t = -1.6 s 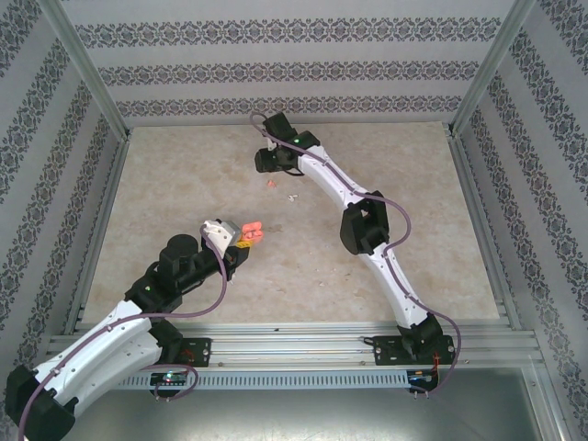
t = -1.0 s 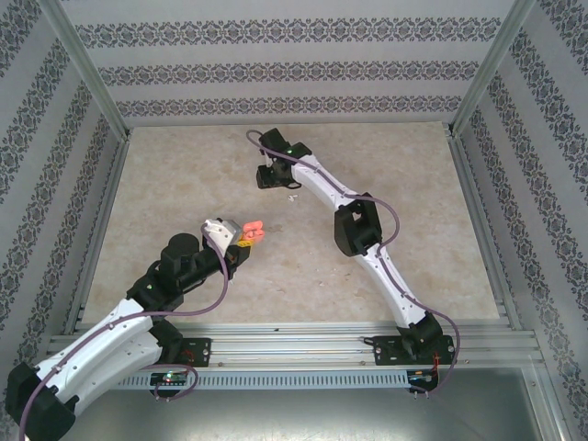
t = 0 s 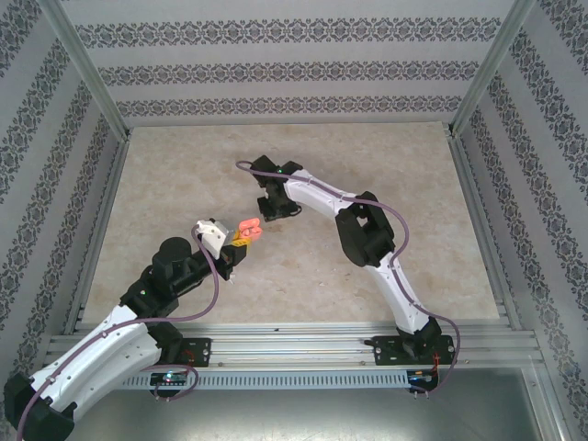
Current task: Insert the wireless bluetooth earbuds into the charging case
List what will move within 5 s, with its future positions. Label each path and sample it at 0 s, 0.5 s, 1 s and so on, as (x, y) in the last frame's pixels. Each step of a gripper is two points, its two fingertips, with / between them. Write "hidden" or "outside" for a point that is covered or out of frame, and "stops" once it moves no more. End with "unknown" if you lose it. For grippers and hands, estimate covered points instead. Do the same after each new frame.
robot's right gripper: (273, 217)/(278, 215) (284, 225)/(295, 224) (263, 204)/(277, 206) (263, 202)/(278, 205) (266, 201)/(276, 203) (272, 208)/(277, 208) (294, 241)/(298, 239) (292, 242)/(302, 237) (290, 234)/(305, 234) (291, 241)/(304, 241) (294, 243)/(304, 243)

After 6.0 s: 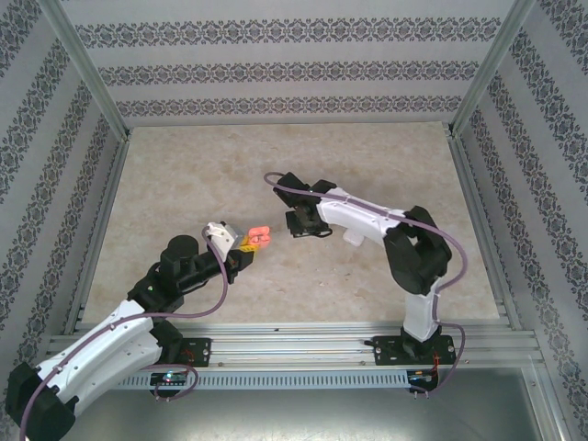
pink charging case: (259, 237) (269, 231) (276, 226) (276, 223) (276, 219) (275, 217) (275, 216) (275, 214) (282, 219) (290, 224) (299, 220)
robot's left gripper: (253, 241)/(256, 245) (264, 238)/(267, 242) (271, 228)/(274, 232) (271, 224)/(274, 228) (272, 224)/(274, 227) (272, 222)/(275, 226) (271, 221)/(274, 224) (271, 220)/(274, 224) (273, 219)/(276, 223) (284, 227)/(286, 231) (292, 222)/(293, 227)
robot's right gripper: (301, 231)/(308, 230) (302, 209)/(309, 207) (292, 207)/(299, 204) (287, 209)/(293, 206) (284, 213)/(291, 209) (282, 216)/(290, 212) (275, 215)/(286, 211) (276, 215)/(292, 211) (284, 204)/(300, 202) (302, 196)/(312, 198) (296, 204)/(302, 207)

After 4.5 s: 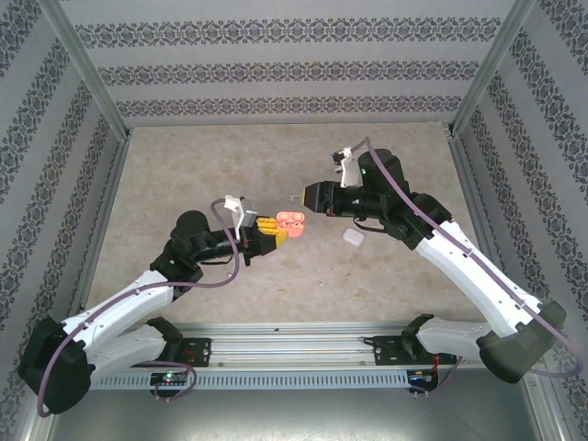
pink charging case: (290, 224) (299, 220) (297, 219) (288, 201) (286, 200) (283, 198) (272, 201) (255, 212) (247, 216) stops
robot's left gripper: (284, 227)/(285, 231) (292, 222)/(293, 227) (291, 217)/(292, 220) (282, 202)/(284, 204) (285, 201)/(286, 203) (279, 199)/(283, 205) (244, 193)/(264, 203) (215, 208)/(242, 214) (211, 212)/(239, 219) (222, 218)/(247, 225) (251, 222)/(271, 229)
robot's right gripper: (302, 196)/(312, 198) (296, 203)/(302, 207) (297, 205)/(303, 207) (300, 212)/(308, 213) (294, 203)/(298, 204) (291, 200)/(293, 201) (286, 201)/(288, 202) (254, 219)/(257, 220) (252, 219)/(265, 223) (279, 205)/(295, 207) (342, 231)/(363, 229)

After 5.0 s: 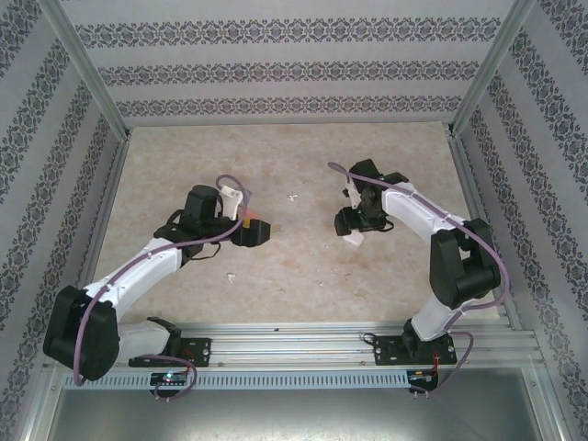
white charging case: (354, 237) hidden hidden hidden hidden (293, 225) (291, 224) (291, 224) (286, 222) (278, 217) (275, 212)
robot's left gripper: (251, 222)/(271, 229) (253, 224)/(273, 231) (254, 224)/(274, 231) (252, 223)/(272, 228) (265, 231)/(275, 232) (275, 232)/(283, 232) (283, 230)/(289, 230) (287, 230)/(288, 230) (282, 224)/(283, 225) (271, 218)/(273, 221) (271, 214)/(272, 217)
robot's right gripper: (342, 232)/(363, 229) (343, 243)/(363, 235) (346, 244)/(359, 238) (325, 251)/(334, 244) (304, 241)/(312, 231) (294, 237)/(302, 226) (291, 238)/(299, 227) (291, 238)/(300, 227) (292, 225)/(306, 211) (286, 213)/(299, 202) (277, 216)/(287, 210)

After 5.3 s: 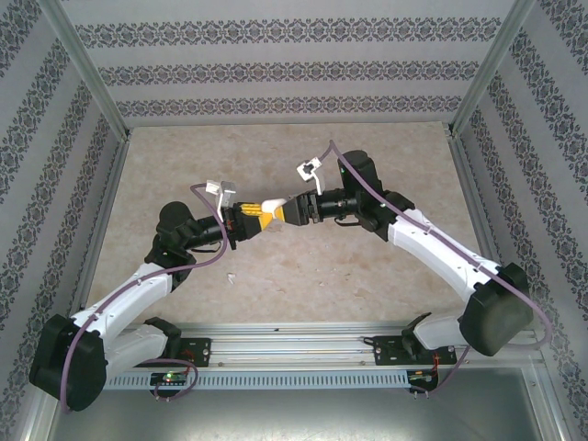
white charging case: (274, 209) (273, 211) (261, 212) (225, 211) (203, 216) (184, 220) (182, 222) (190, 224) (216, 230) (233, 222) (234, 221)
white earbud: (231, 277) (231, 277) (231, 277) (231, 277) (231, 277) (231, 277) (232, 277) (240, 276) (269, 268) (294, 260) (294, 259)
robot's left gripper: (269, 212)/(270, 215) (270, 217)/(271, 219) (257, 217)/(259, 220) (217, 218)/(221, 221) (186, 227)/(191, 229) (183, 229)/(188, 231) (182, 232)/(186, 233) (186, 234)/(190, 236) (213, 238)/(217, 240) (230, 230)/(232, 233) (231, 229)/(234, 232)
robot's right gripper: (277, 212)/(285, 208) (280, 195)/(289, 194) (283, 191)/(295, 192) (254, 238)/(270, 240) (220, 266)/(237, 264) (220, 274)/(237, 270) (224, 280)/(239, 276) (231, 278)/(239, 276) (264, 268)/(272, 267) (288, 257)/(300, 257) (287, 257)/(300, 256)

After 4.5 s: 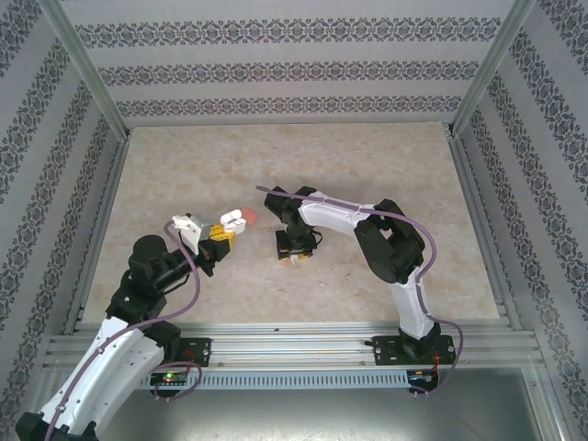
white charging case: (233, 222) (234, 221) (243, 229) (250, 224) (251, 216) (250, 211) stops
robot's left gripper: (230, 230)/(233, 233) (231, 229)/(234, 232) (240, 237)/(242, 240) (246, 230)/(248, 233) (247, 222)/(249, 225) (247, 216)/(249, 219) stops
robot's right gripper: (288, 258)/(300, 257) (288, 257)/(300, 256) (296, 252)/(302, 251) (287, 219)/(294, 218) (271, 203)/(278, 202) (249, 201)/(256, 199) (244, 204)/(249, 202) (242, 205)/(248, 203) (243, 208)/(249, 207) stops

